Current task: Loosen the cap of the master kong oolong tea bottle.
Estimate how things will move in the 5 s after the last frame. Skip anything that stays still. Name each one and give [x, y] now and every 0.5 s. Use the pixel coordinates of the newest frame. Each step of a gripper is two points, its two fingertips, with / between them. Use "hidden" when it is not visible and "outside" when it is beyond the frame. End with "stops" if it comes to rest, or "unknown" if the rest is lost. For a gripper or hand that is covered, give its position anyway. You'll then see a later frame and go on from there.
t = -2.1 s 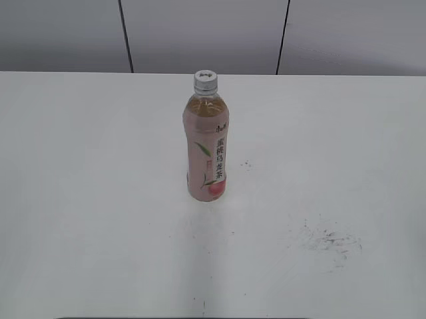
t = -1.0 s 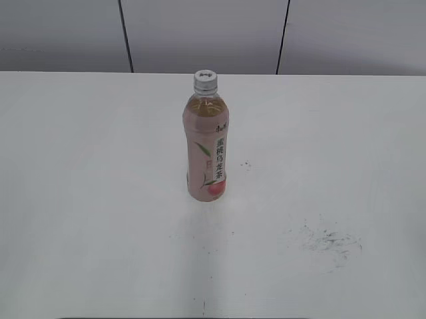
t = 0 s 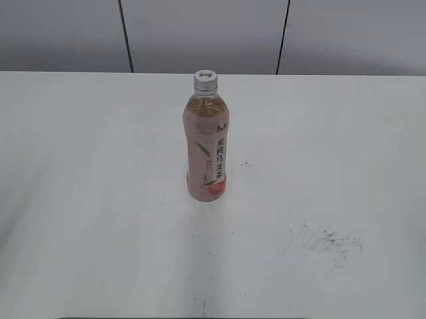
pink oolong tea bottle: [206, 141] [206, 141] [206, 141] [206, 141] [210, 142] [217, 145] [225, 148] [236, 154] [243, 158] stops
white bottle cap: [206, 80] [206, 80] [206, 80] [206, 80] [211, 81] [221, 85] [230, 88] [243, 93] [250, 97] stops
robot's left gripper: outside outside [87, 136]/[116, 154] [146, 163]/[174, 188] [183, 141]/[210, 162] [206, 123]/[231, 140] [217, 128]/[234, 141] [250, 140]/[268, 157] [251, 144]/[268, 160] stops
robot's right gripper: outside outside outside outside outside outside outside outside outside [365, 97]/[389, 97] [255, 76]/[280, 73]

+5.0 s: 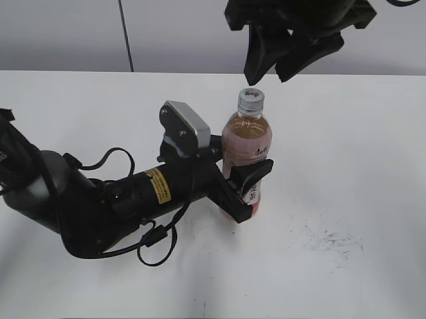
robot's right gripper: [251, 77]/[277, 74] [238, 99]/[264, 97] [241, 103]/[261, 100] [252, 107]/[254, 91] [247, 113]/[252, 83] [233, 86]/[275, 81] [233, 99]/[266, 97] [244, 102]/[257, 93] [251, 106]/[246, 90] [239, 105]/[251, 75] [227, 89]/[267, 86]

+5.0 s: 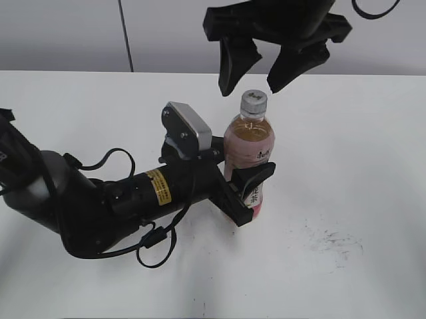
robot's right gripper: [227, 89]/[267, 86] [237, 98]/[260, 95] [248, 103]/[253, 89] [253, 105]/[250, 86] [244, 74]/[282, 60] [224, 100]/[265, 97] [240, 104]/[258, 99] [253, 110]/[248, 94] [252, 115]/[256, 79] [230, 70]/[277, 67] [236, 112]/[279, 109]

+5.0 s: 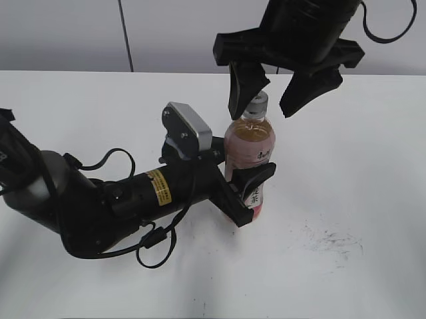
robot's right gripper: [236, 112]/[279, 109] [232, 101]/[269, 100] [245, 109]/[263, 104] [257, 114]/[254, 97] [256, 127]/[253, 97] [227, 61]/[262, 47] [229, 74]/[272, 73] [234, 98]/[265, 96] [242, 101]/[261, 98] [247, 106]/[256, 93] [255, 107]/[252, 90]

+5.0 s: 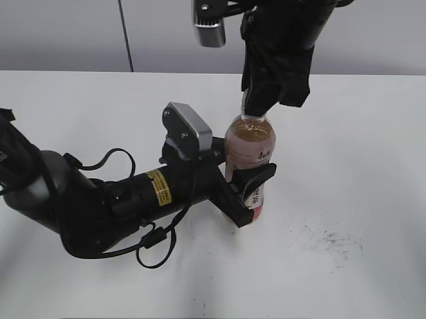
white bottle cap: [255, 100] [258, 83] [319, 67] [359, 116] [356, 201] [354, 235] stops
robot's left gripper: [256, 149]/[273, 166] [256, 149]/[273, 166] [257, 149]/[273, 167] [257, 149]/[273, 167] [257, 149]/[273, 167] [255, 147]/[274, 168] [239, 163]/[261, 186] [197, 159]/[220, 180] [68, 79]/[100, 82] outside outside
robot's right gripper: [256, 107]/[252, 90] [255, 100]/[249, 83] [298, 60]/[312, 49] [356, 178]/[373, 173] [346, 236]/[362, 231] [331, 242]/[363, 231] [330, 232]/[362, 222] [334, 222]/[368, 211] [343, 211]/[379, 201] [363, 216]/[402, 206] outside

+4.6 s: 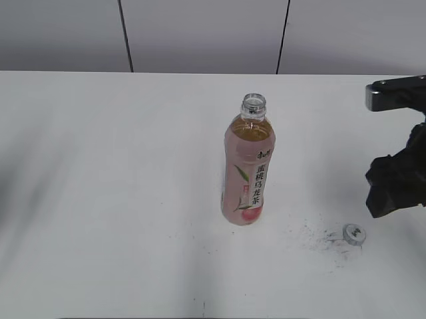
robot's right gripper: [376, 211]/[416, 200] outside outside outside stops

